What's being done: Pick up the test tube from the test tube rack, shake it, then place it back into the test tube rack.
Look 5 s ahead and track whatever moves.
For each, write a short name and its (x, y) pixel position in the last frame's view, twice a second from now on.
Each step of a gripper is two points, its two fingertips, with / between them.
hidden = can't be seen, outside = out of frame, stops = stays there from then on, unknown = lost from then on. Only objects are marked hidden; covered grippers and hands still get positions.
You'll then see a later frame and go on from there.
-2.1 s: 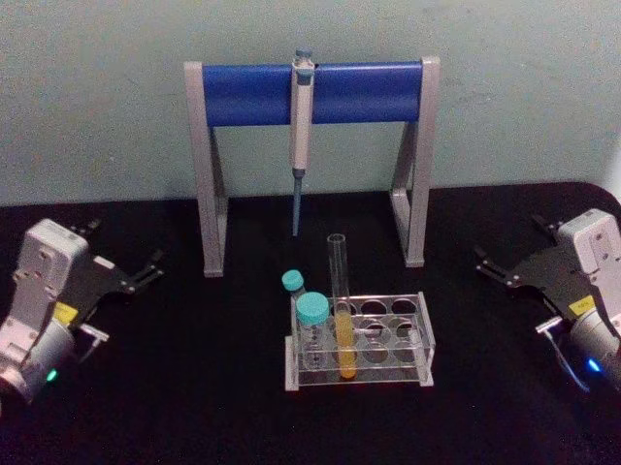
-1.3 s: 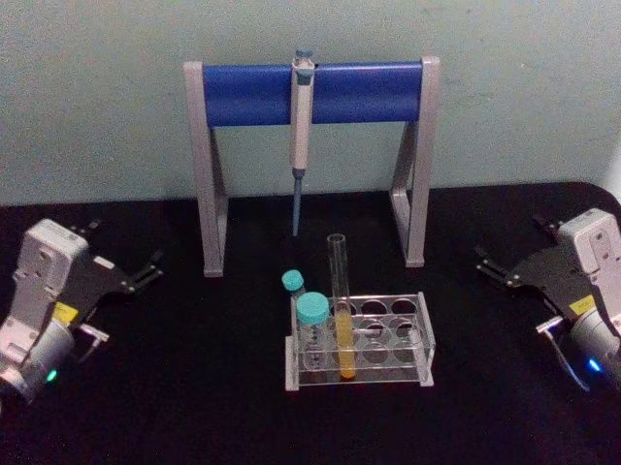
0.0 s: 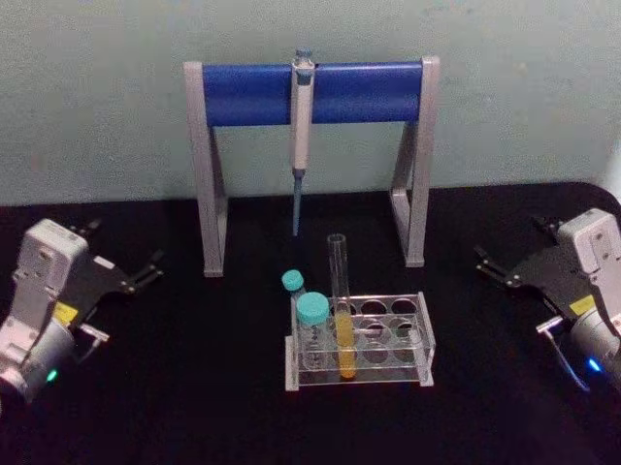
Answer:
robot's right gripper: (482, 248)/(537, 218) (475, 258)/(530, 227) (425, 287)/(474, 256) (365, 308)/(408, 270) (335, 295)/(375, 257) (321, 287)/(361, 248) (318, 289)/(357, 249) (321, 284)/(353, 252) (332, 274)/(345, 261) (335, 272)/(344, 263) (339, 267)/(349, 257)

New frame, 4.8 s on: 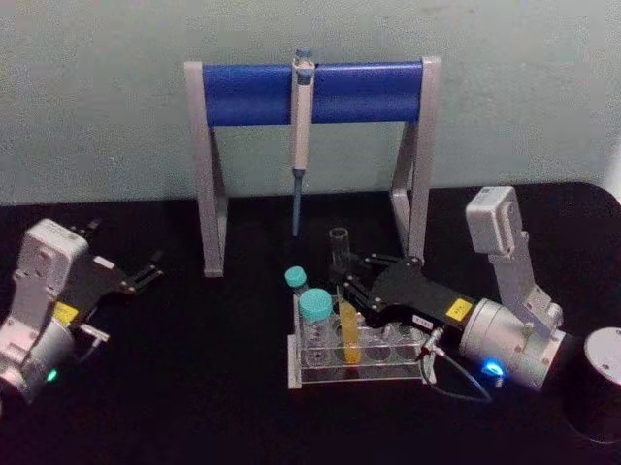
glass test tube with orange liquid: (345, 296) (350, 295) (361, 255) (368, 216) (394, 204) (379, 234) (356, 216) (375, 207) (373, 240) (367, 243) (371, 215)
robot's right gripper: (336, 265)/(346, 256) (345, 264)/(355, 254) (359, 224)/(370, 213) (365, 180)/(377, 170) (388, 173)/(400, 164) (381, 211)/(392, 201) (353, 185)/(365, 176) (375, 177)/(387, 168) (404, 212)/(416, 202) (351, 209)/(362, 199) (363, 183)/(374, 175)

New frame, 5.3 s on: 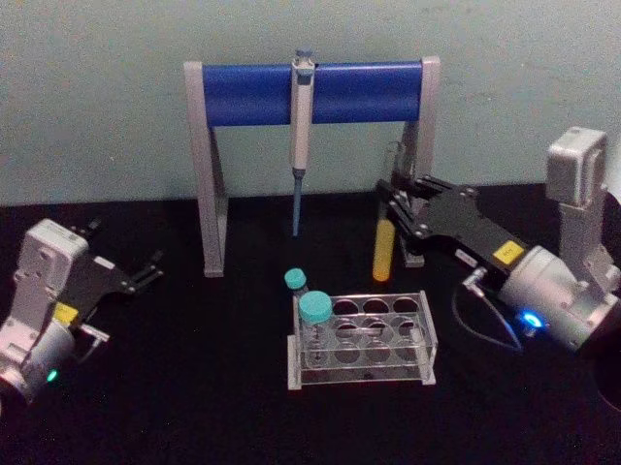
glass test tube with orange liquid: (388, 211) (394, 239) (359, 229) (369, 216) (370, 219) (365, 246) (361, 268) (355, 276) (350, 290) (349, 302) (349, 306)
robot's right gripper: (386, 181)/(398, 173) (389, 220)/(401, 211) (355, 194)/(367, 184) (367, 184)/(379, 176) (368, 189)/(380, 180) (362, 223)/(373, 212) (360, 241)/(369, 230) (353, 246)/(363, 235) (348, 262)/(357, 252) (346, 274)/(355, 265) (345, 279)/(355, 270)

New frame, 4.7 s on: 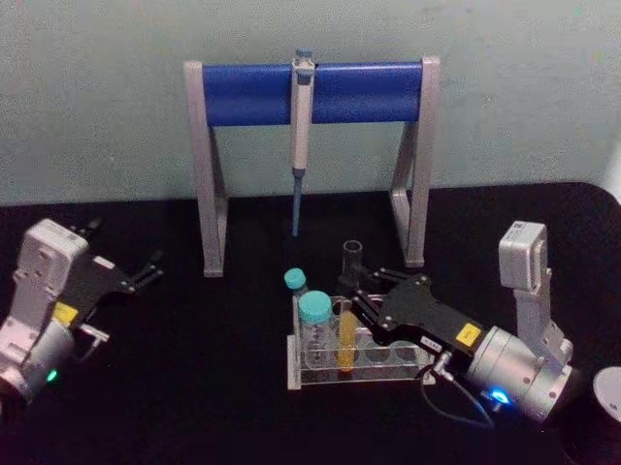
robot's right gripper: (345, 277)/(355, 268) (346, 278)/(355, 269) (340, 282)/(358, 264) (331, 291)/(367, 256) (330, 286)/(370, 246) (355, 221)/(403, 179) (430, 175)/(490, 149) (455, 223)/(518, 203) (455, 274)/(515, 256) (447, 299)/(504, 281) (443, 303)/(499, 285)

